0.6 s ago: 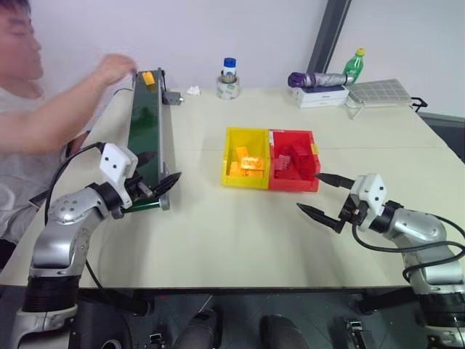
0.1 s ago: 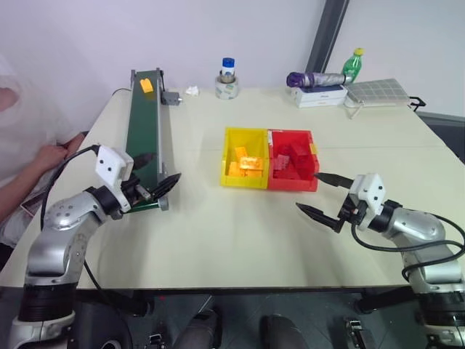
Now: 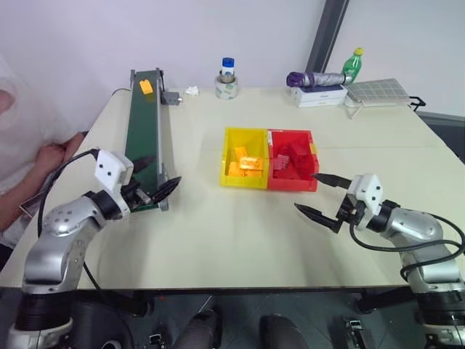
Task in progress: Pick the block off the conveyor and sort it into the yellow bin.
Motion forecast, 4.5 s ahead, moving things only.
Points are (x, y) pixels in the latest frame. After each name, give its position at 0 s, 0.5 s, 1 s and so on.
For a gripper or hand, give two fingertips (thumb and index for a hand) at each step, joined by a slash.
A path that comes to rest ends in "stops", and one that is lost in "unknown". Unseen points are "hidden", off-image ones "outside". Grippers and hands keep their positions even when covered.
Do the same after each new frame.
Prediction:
yellow-orange toy block: (146, 87) (147, 95) (147, 104) (148, 113) (148, 124) (147, 137) (147, 149) (147, 160) (182, 143) hidden
left gripper: (155, 156)/(182, 176) (135, 163)/(167, 173) (115, 170)/(152, 171) (111, 171)/(149, 169) (111, 169)/(149, 168) (107, 161)/(145, 159) (119, 160)/(151, 159) (131, 160)/(157, 159) (174, 140)/(191, 138) (222, 116)/(253, 115)
right gripper: (312, 175)/(294, 204) (311, 175)/(294, 203) (310, 175)/(294, 203) (312, 175)/(296, 204) (325, 180)/(308, 208) (342, 183)/(325, 211) (334, 182)/(318, 211) (326, 181)/(312, 211) (326, 177)/(311, 205) (330, 177)/(312, 204)
human hand: (60, 146)/(65, 152) (45, 174)/(50, 181) (30, 202)/(36, 210) (27, 207)/(35, 216) (25, 200)/(37, 212) (23, 196)/(36, 210) (24, 200)/(36, 212) (25, 204)/(35, 214) (47, 175)/(54, 184) outside

